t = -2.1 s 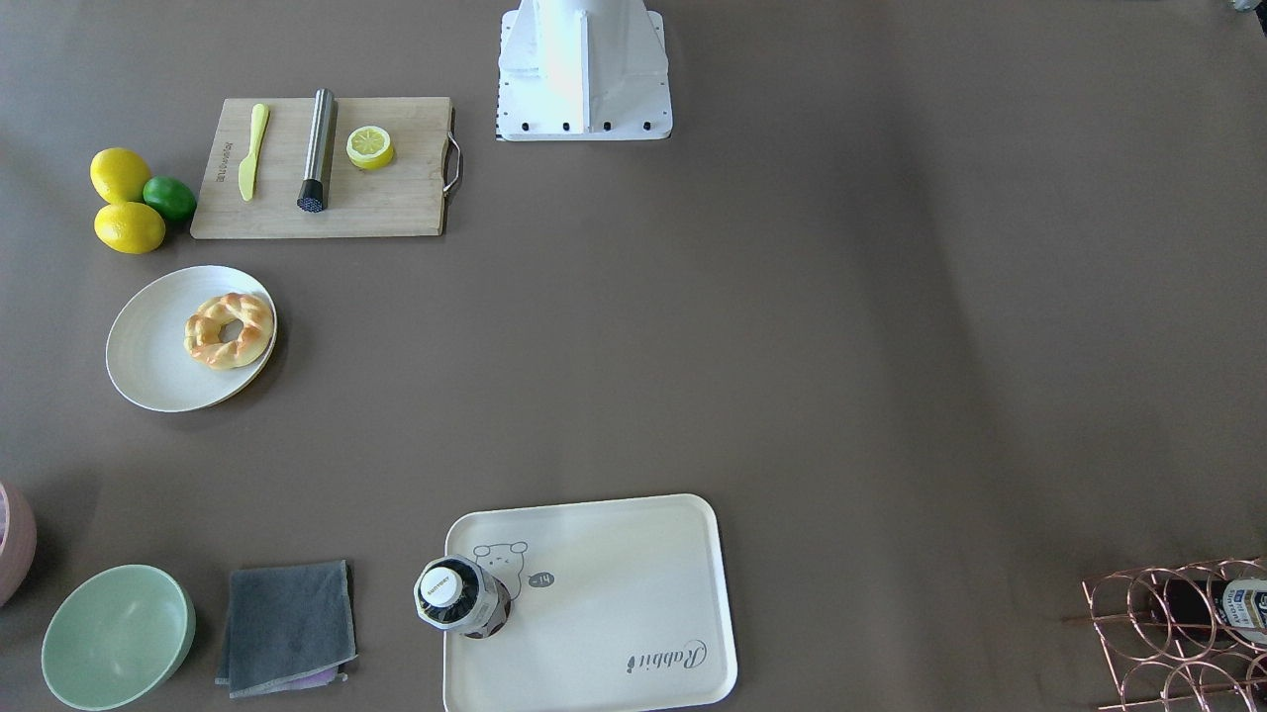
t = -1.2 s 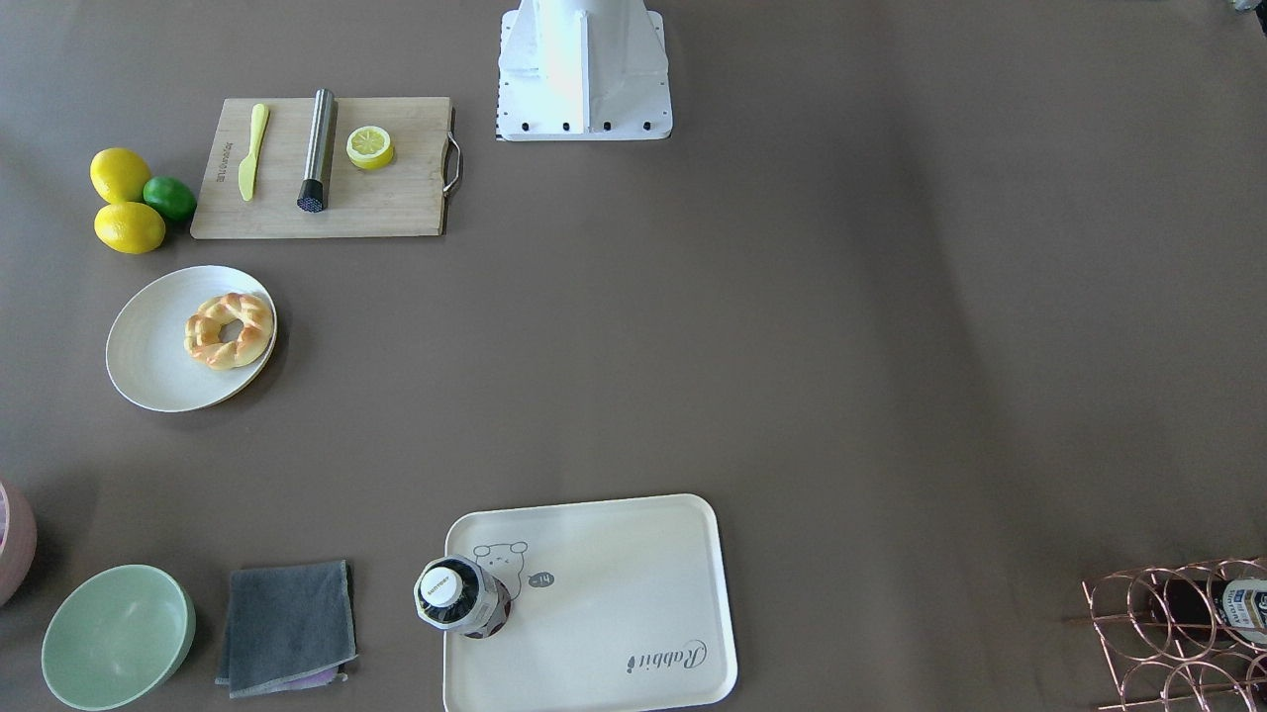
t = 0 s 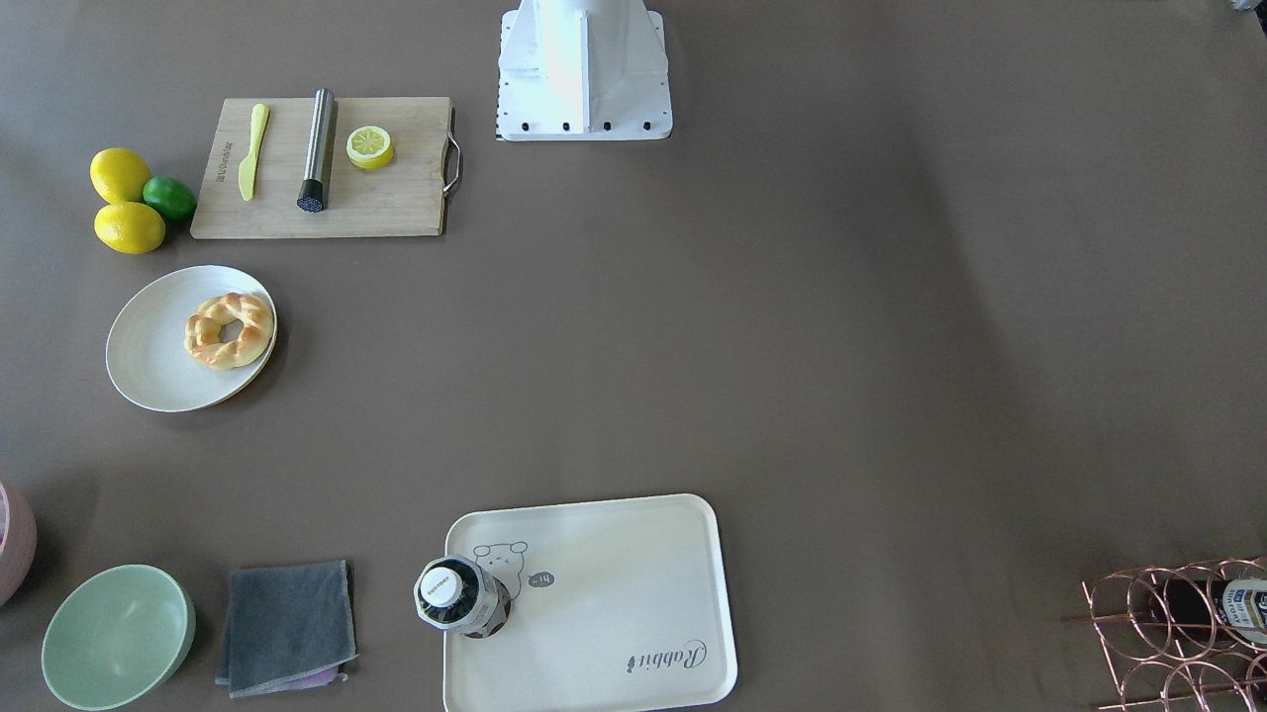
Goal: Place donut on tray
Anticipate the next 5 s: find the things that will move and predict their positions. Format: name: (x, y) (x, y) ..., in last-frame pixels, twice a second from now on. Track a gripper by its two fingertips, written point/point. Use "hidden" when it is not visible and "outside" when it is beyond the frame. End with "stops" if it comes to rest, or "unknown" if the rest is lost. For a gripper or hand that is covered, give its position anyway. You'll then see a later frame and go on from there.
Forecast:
white plate: (190, 338) (190, 338) (190, 338) (190, 338) (190, 338) (190, 338) (212, 345) (268, 363) (324, 380) (424, 392) (548, 387)
golden twisted donut: (230, 330) (230, 330) (230, 330) (230, 330) (230, 330) (230, 330) (250, 341) (300, 369) (349, 397) (443, 417) (562, 417)
robot's left gripper: outside outside outside outside outside outside outside outside outside/(1247, 289) (1161, 331)/(1104, 322) (972, 325)/(919, 322)
robot's right gripper: outside outside outside (33, 344)/outside (111, 346)/(51, 344) (128, 342)/(77, 337) (140, 344)/(122, 340) (154, 337)/(151, 337) (212, 353)/(210, 353) (371, 374)/(369, 373) (568, 327)/(565, 326)

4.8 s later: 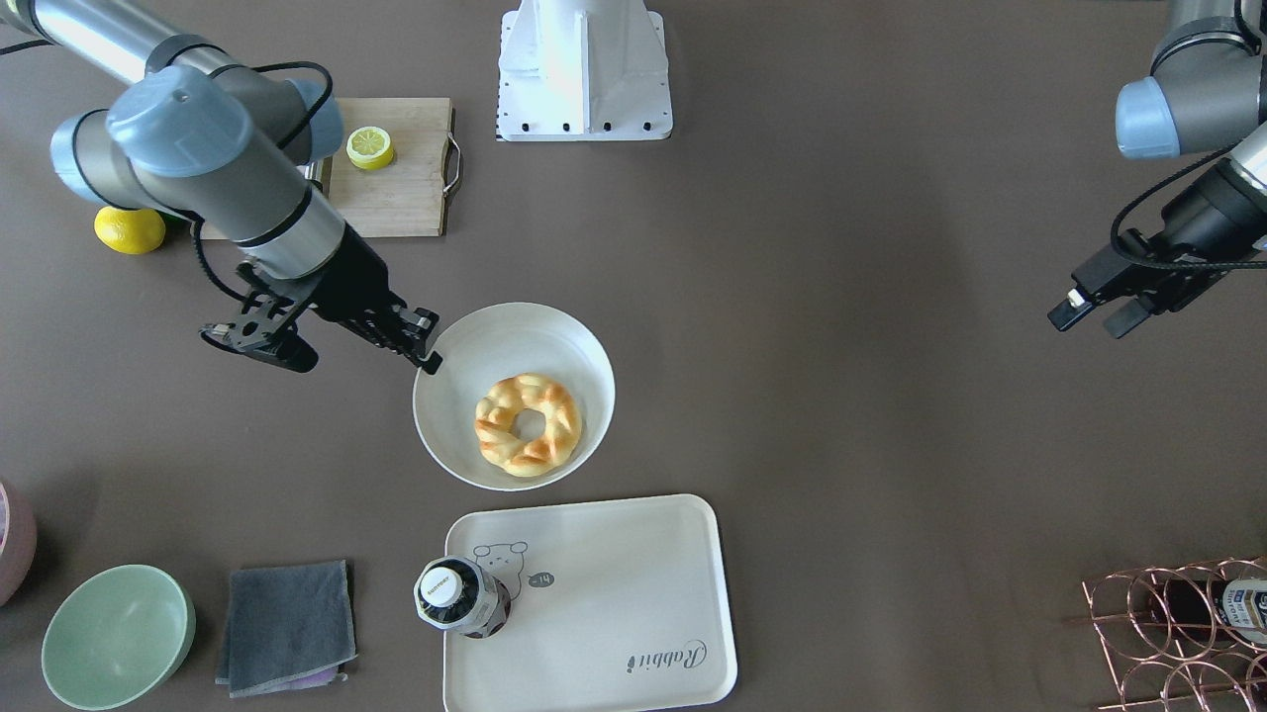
white plate: (513, 396) (601, 374) (689, 353) (751, 337) (755, 336) (749, 345) (743, 353) (719, 428) (693, 514) (656, 556) (619, 598)
golden twisted donut: (529, 425) (611, 404) (693, 382) (751, 367) (757, 366) (752, 374) (747, 383) (726, 458) (703, 544) (669, 583) (635, 623)
robot's left gripper: (1051, 330)/(998, 325) (896, 320)/(842, 318) (864, 315)/(815, 312) (840, 316)/(829, 316) (838, 317)/(832, 316) (836, 316)/(834, 316) (822, 334)/(820, 334) (775, 427)/(773, 428) (730, 535)/(728, 536) (690, 561)/(689, 562) (701, 511)/(670, 527)
robot's right gripper: (497, 354)/(494, 354) (636, 302)/(633, 300) (669, 295)/(666, 294) (675, 291)/(672, 290) (677, 290)/(674, 289) (677, 295)/(668, 291) (681, 290)/(628, 276) (585, 305)/(508, 292) (406, 371)/(323, 364) (300, 392)/(212, 391) (269, 397)/(181, 396)

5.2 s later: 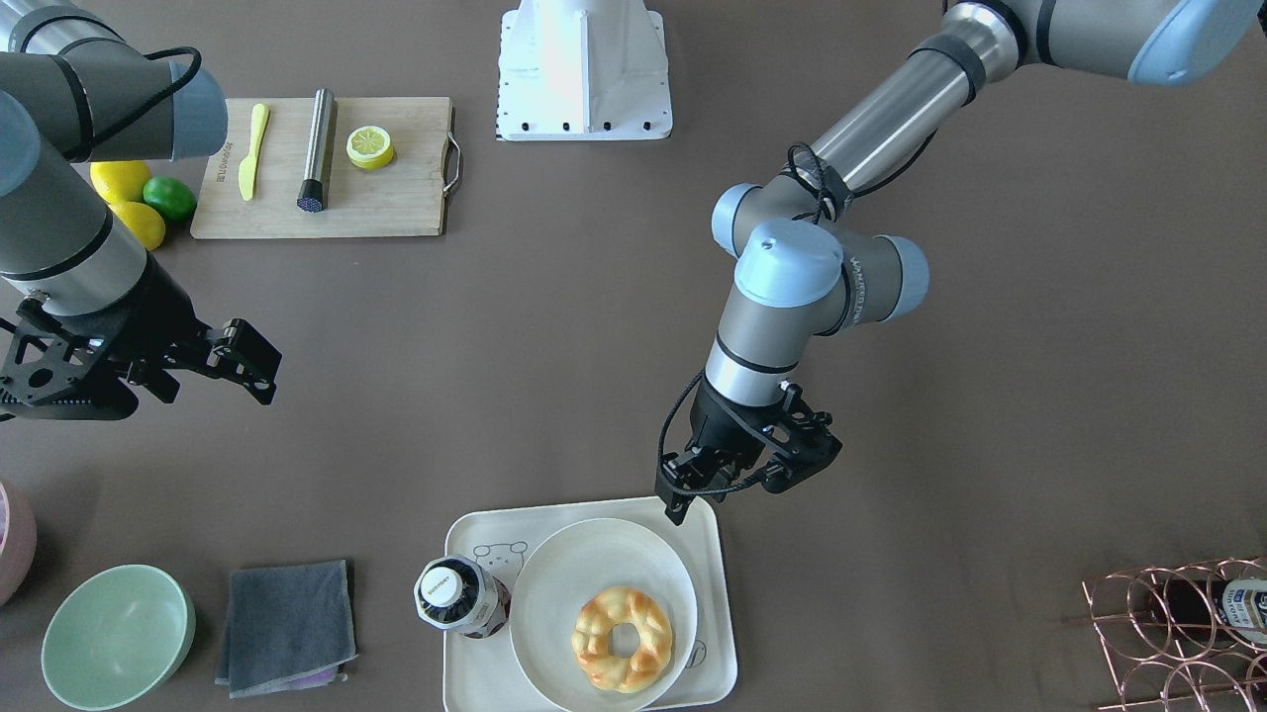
robot's left gripper: (749, 470)/(701, 491) (950, 349)/(886, 360) (1224, 310)/(1142, 304) outside outside outside outside outside outside outside outside
robot's right gripper: (251, 400)/(161, 400) (108, 423)/(10, 427) outside outside outside stops

